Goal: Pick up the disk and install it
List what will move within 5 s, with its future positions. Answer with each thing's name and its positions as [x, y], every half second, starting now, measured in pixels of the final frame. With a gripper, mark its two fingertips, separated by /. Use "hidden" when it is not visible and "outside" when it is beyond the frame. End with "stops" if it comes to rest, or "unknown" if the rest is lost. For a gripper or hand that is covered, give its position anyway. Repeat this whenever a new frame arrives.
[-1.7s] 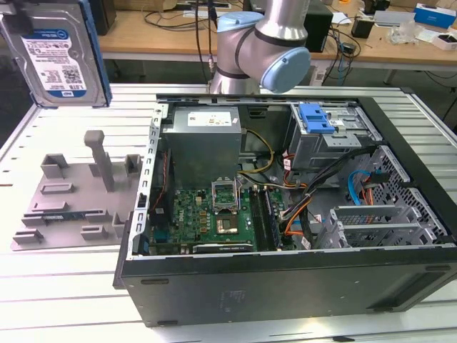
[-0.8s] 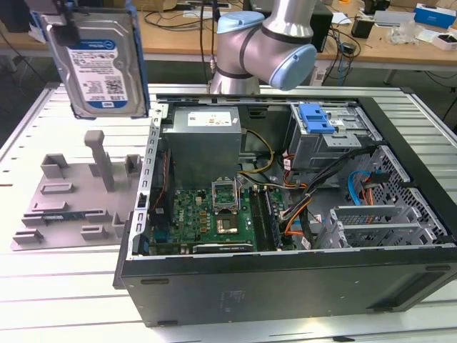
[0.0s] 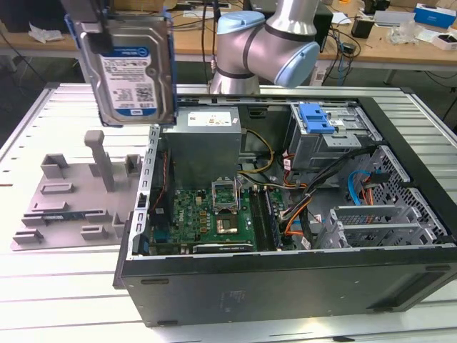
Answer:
hard disk in blue caddy: [128, 71] [156, 78] [184, 84] [202, 90] [215, 95] [236, 104] [258, 112] [280, 119] [301, 126] [316, 131] [322, 133]
gripper: [107, 42]/[103, 51] [127, 46]/[124, 56] [154, 52]/[153, 63] [180, 60]/[180, 71] [194, 65]/[194, 77] [212, 72]/[214, 85] [232, 79]/[236, 93] [254, 86]/[259, 100] [280, 94]/[287, 109] [300, 100]/[308, 116] [300, 100]/[308, 116]

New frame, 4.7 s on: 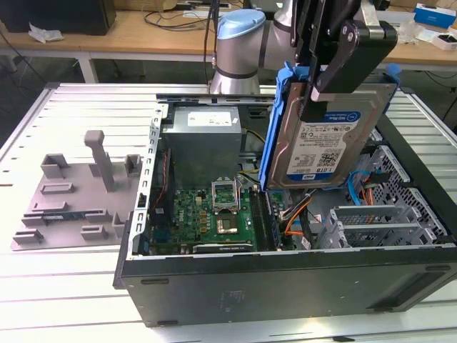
hard disk in blue caddy: [322, 133] [322, 133] [323, 133] [326, 134] [334, 136] [341, 138] [349, 140] [359, 142] [372, 144] [386, 145] [399, 147]
gripper: [300, 100]/[308, 116] [300, 100]/[308, 116] [300, 100]/[308, 116] [300, 100]/[309, 116] [300, 100]/[309, 116] [305, 104]/[313, 120] [321, 107]/[330, 123] [341, 109]/[351, 126] [353, 111]/[364, 128] [367, 113]/[379, 130] [384, 115]/[397, 132]

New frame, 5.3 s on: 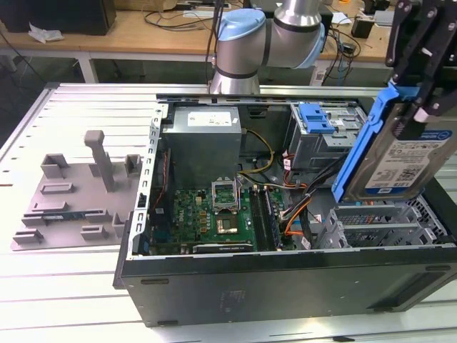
hard disk in blue caddy: [406, 148] [413, 149] [418, 150] [418, 150] [417, 153] [417, 155] [416, 156] [416, 160] [415, 163] [413, 166] [411, 169]
gripper: [391, 116]/[404, 133] [402, 118]/[416, 135] [402, 119]/[416, 135] [402, 119]/[416, 136] [402, 122]/[416, 139] [401, 124]/[415, 141] [400, 126]/[414, 143] [400, 129]/[413, 146] [399, 133]/[412, 150] [398, 136]/[412, 153] [396, 140]/[410, 157]

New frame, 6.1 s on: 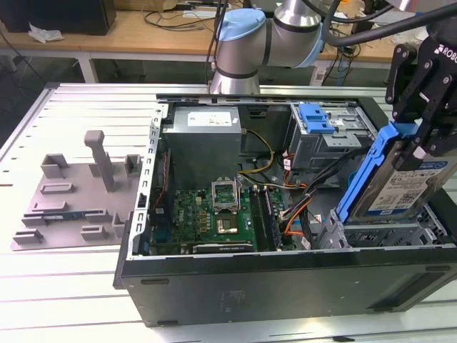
hard disk in blue caddy: [406, 176] [407, 178] [411, 173] [416, 165] stops
gripper: [391, 149]/[404, 166] [390, 153]/[402, 171] [391, 151]/[403, 169] [399, 138]/[412, 156] stops

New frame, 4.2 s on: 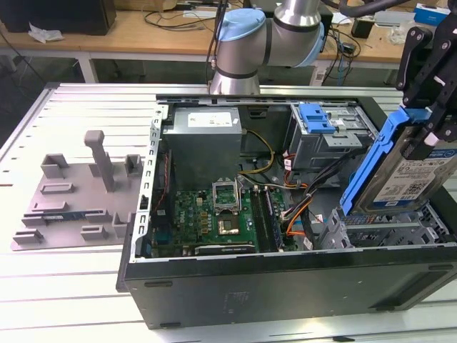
hard disk in blue caddy: [415, 164] [416, 164] [416, 165] [415, 167] [414, 169] [413, 170] [411, 173] [408, 177] [405, 183] [402, 188] [400, 193]
gripper: [399, 137]/[413, 154] [400, 137]/[414, 154] [401, 138]/[415, 155] [400, 139]/[414, 157] [399, 141]/[413, 158] [398, 143]/[411, 160] [397, 145]/[410, 163] [395, 150]/[407, 167] [394, 155]/[406, 173] [392, 163]/[403, 180] [389, 167]/[401, 185]

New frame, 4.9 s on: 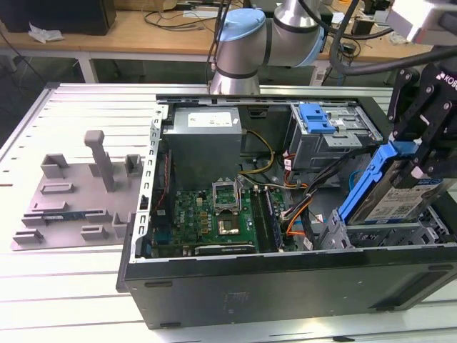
hard disk in blue caddy: [401, 191] [395, 200] [385, 214] [373, 229] [363, 242] stops
gripper: [390, 166]/[401, 184] [386, 174]/[397, 192] [383, 177]/[395, 199] [380, 173]/[399, 204] [380, 173]/[399, 204] [380, 173]/[399, 204] [380, 173]/[399, 204] [384, 154]/[401, 180] [376, 143]/[392, 166] [381, 151]/[400, 171] [378, 155]/[395, 175]

